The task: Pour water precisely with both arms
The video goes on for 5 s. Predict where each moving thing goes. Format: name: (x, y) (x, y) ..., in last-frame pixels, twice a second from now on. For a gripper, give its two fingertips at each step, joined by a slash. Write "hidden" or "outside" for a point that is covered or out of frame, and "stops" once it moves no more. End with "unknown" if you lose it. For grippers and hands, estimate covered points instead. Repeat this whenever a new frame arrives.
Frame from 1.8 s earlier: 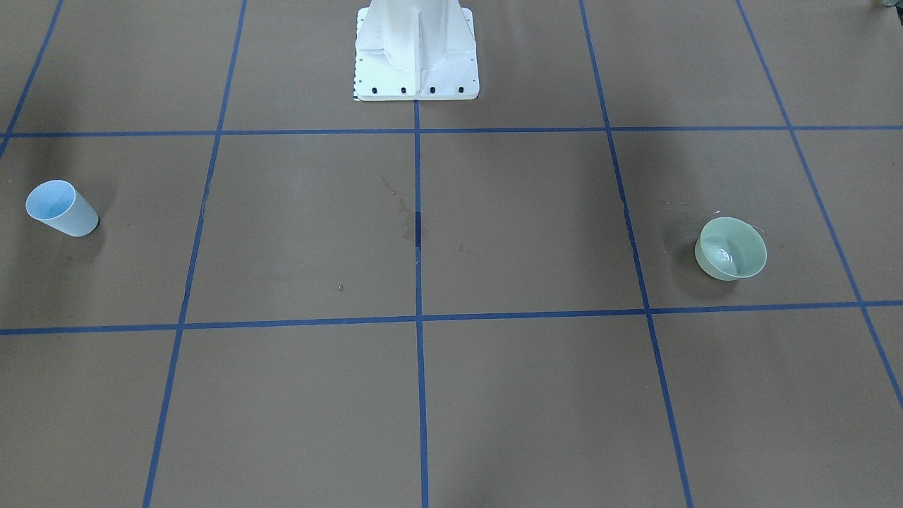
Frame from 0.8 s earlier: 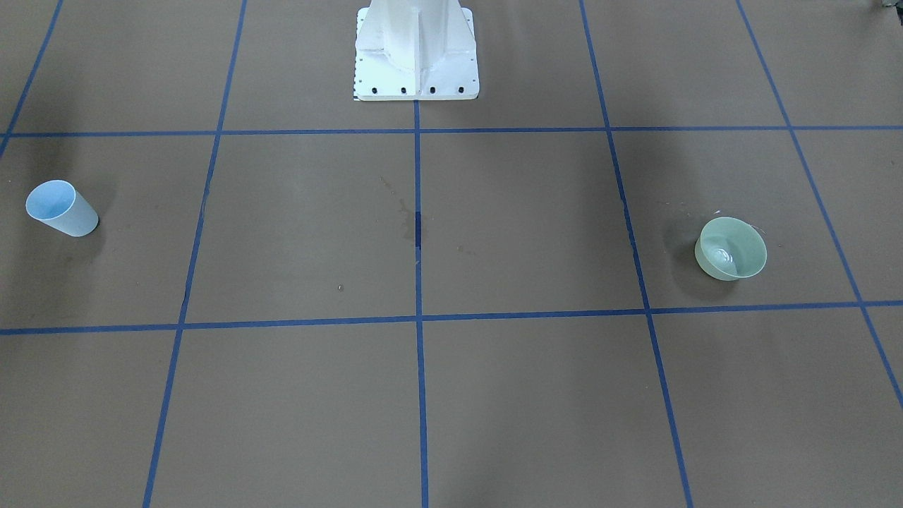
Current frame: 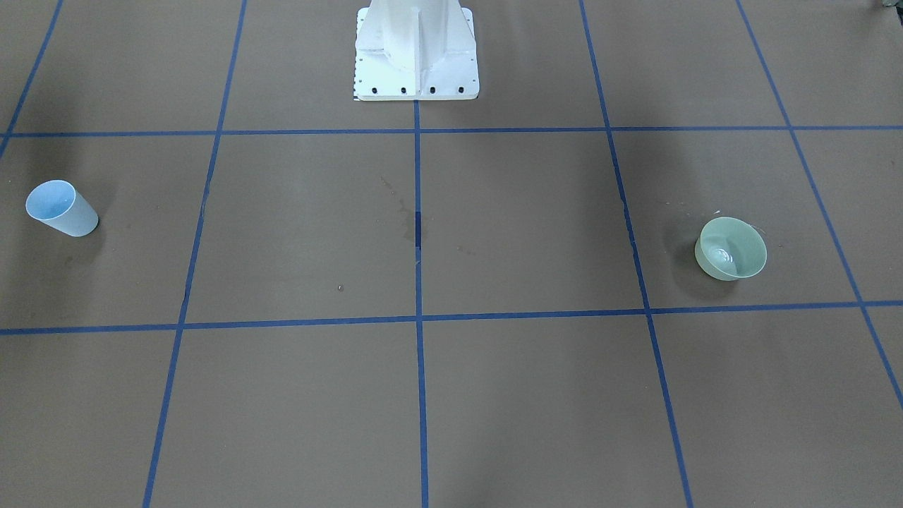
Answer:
pale green bowl: (729, 248) (729, 248) (729, 248) (729, 248) (729, 248) (729, 248) (729, 248) (729, 248) (714, 250) (680, 255) (637, 256)
robot's left gripper: outside outside outside outside outside (897, 197)/(845, 193) (819, 237)/(773, 232) (790, 251)/(748, 247) (771, 253)/(751, 251) (744, 256)/(743, 256) (651, 256)/(650, 256)

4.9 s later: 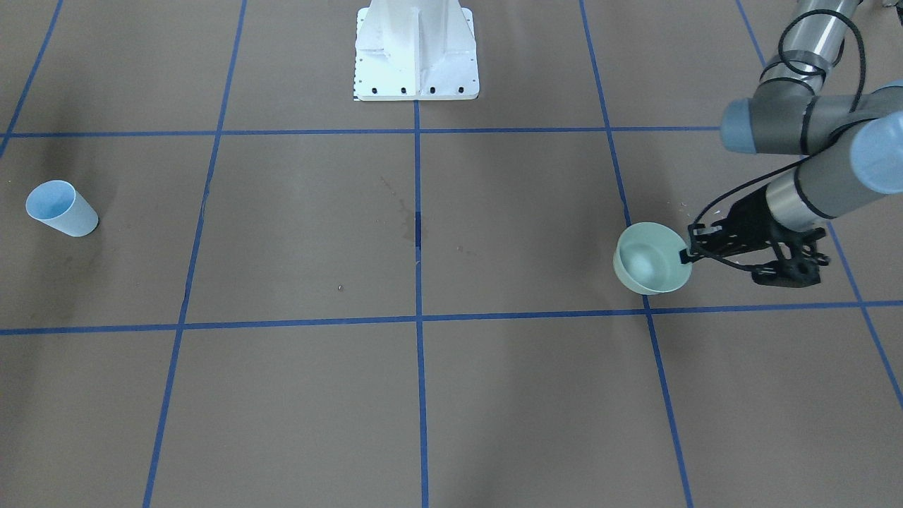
pale green bowl: (652, 258) (575, 247) (499, 236) (422, 225) stops
robot's left gripper: (680, 258)/(679, 258) (533, 238)/(532, 238) (464, 225)/(463, 225) (452, 222)/(451, 222) (454, 219)/(443, 218) (463, 218)/(430, 216) (475, 217)/(436, 215) (482, 220)/(442, 217) (490, 222)/(450, 220) stops
robot's right gripper: outside outside outside outside outside outside outside outside (5, 148)/outside (21, 145)/outside (36, 161)/outside

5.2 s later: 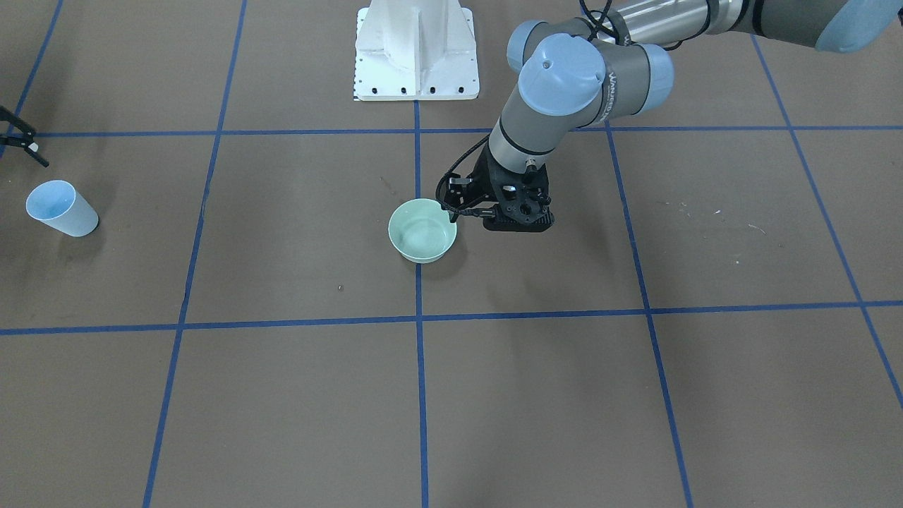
robot's left gripper: (494, 219)/(453, 217) (499, 220)/(458, 219) (499, 220)/(459, 219) (501, 221)/(460, 219) (501, 221)/(460, 219) (503, 220)/(461, 218) (503, 217)/(462, 216) (504, 216)/(462, 214) (507, 211)/(465, 210) stops
robot's right gripper: (45, 166)/outside (60, 171)/(16, 204) (62, 172)/(18, 205) (64, 175)/(20, 207) (68, 173)/(24, 205) (76, 177)/(32, 210) (82, 184)/(39, 217) (85, 189)/(41, 221) (88, 193)/(44, 225) (90, 195)/(48, 226) (89, 197)/(51, 226)

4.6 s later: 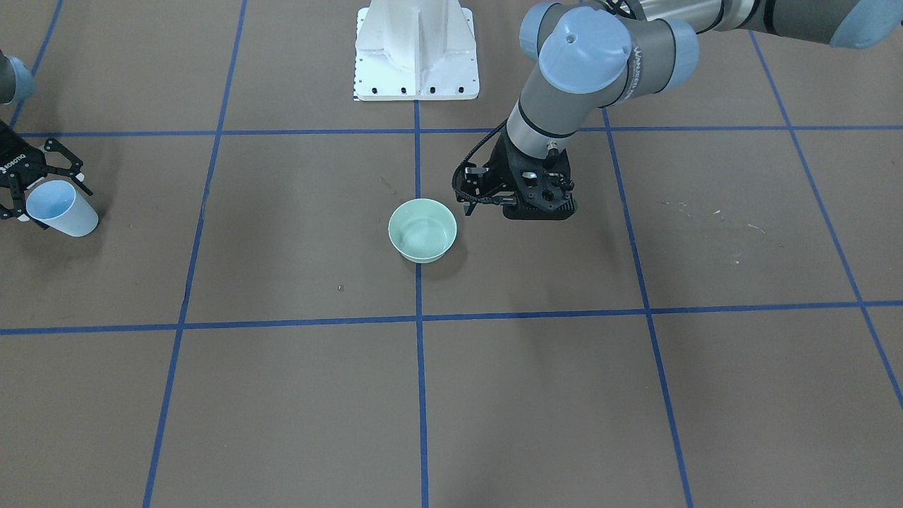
light blue cup: (61, 207) (64, 207) (67, 207) (92, 222) (139, 252) (236, 229) (314, 204) (345, 195) (366, 192) (372, 195) (373, 196)
robot's left gripper: (510, 211)/(468, 210) (511, 211)/(469, 210) (512, 210)/(470, 209) (538, 216)/(495, 217) (583, 232)/(539, 231) (632, 252)/(588, 250) (677, 263)/(632, 259) (704, 265)/(659, 259) (708, 264)/(664, 258) stops
robot's right gripper: (90, 196)/(49, 226) (89, 198)/(53, 225) (91, 201)/(59, 225) (118, 221)/(86, 247) (168, 251)/(133, 276) (262, 226)/(227, 249) (345, 204)/(313, 221) (366, 197)/(336, 211) (378, 191)/(351, 205) stops

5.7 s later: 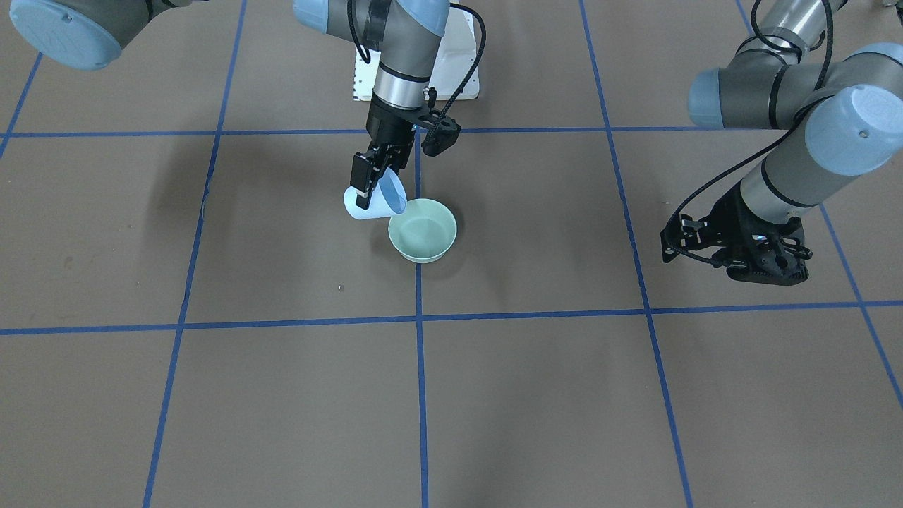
light blue cup: (375, 198) (377, 198) (380, 199) (381, 200) (382, 201) (382, 202) (382, 202) (352, 194) (317, 186) (281, 177) (185, 180)
robot's right gripper: (382, 194)/(362, 208) (385, 196)/(366, 210) (385, 195)/(369, 210) (385, 194)/(370, 209) (387, 195)/(374, 212) (386, 197)/(374, 213) (385, 196)/(374, 214) (400, 197)/(383, 213) (377, 192)/(347, 208) (308, 181)/(270, 198) (227, 182)/(182, 195)

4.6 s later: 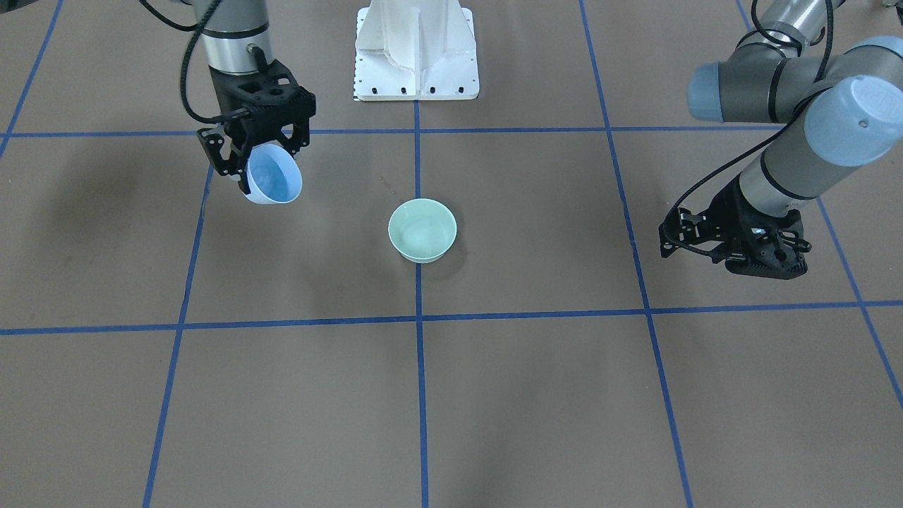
light blue cup: (272, 175) (158, 181) (100, 206) (61, 229) (59, 240) (57, 252) stops
robot's right gripper: (290, 177)/(251, 193) (198, 184)/(151, 197) (116, 211)/(75, 223) (85, 234)/(44, 246) (66, 250)/(25, 259) (76, 254)/(37, 264) (89, 258)/(49, 269) (89, 258)/(50, 269) (93, 248)/(41, 263) (71, 220)/(20, 237) (54, 197)/(4, 215)

